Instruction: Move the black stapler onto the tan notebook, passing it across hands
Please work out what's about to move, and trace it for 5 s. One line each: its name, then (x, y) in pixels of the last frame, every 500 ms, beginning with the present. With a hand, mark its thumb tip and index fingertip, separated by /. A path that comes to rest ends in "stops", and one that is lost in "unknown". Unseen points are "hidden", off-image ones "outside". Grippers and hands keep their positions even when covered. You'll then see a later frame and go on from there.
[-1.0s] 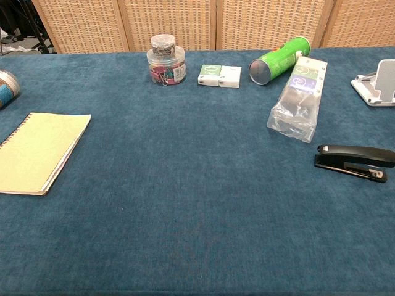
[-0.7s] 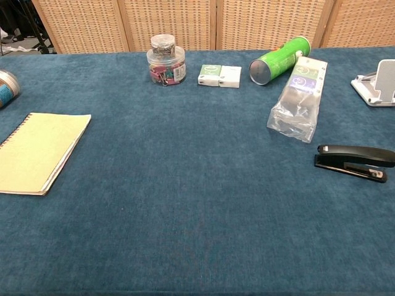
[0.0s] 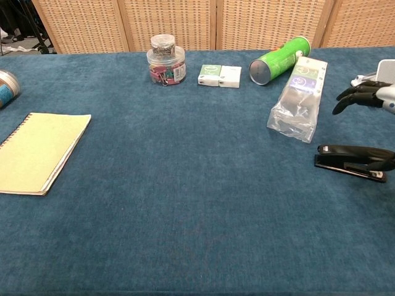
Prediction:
black stapler: (355, 162) (346, 157) (303, 132) (199, 144) (158, 160) (162, 164) (162, 164) (162, 164) (162, 164) (160, 162) (123, 131)
left robot hand: outside outside outside outside outside outside outside (79, 178)/(105, 101) (146, 189)/(162, 120) (157, 169)/(163, 148) (122, 137)/(127, 116)
right robot hand: (367, 168)/(334, 113) (350, 164)/(332, 139) (301, 137)/(292, 118) (195, 149)/(188, 130) (154, 166)/(146, 145) (173, 156)/(138, 93) (303, 90)/(267, 27) outside outside outside outside

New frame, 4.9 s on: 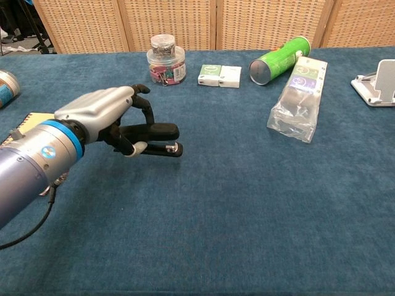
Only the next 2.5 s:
black stapler: (147, 139) (57, 108) (26, 127) (20, 146) (25, 147) (25, 147)
left robot hand: (146, 145)/(151, 125) (56, 114)/(62, 92) (23, 132)/(31, 112) (20, 154)/(32, 129) outside outside

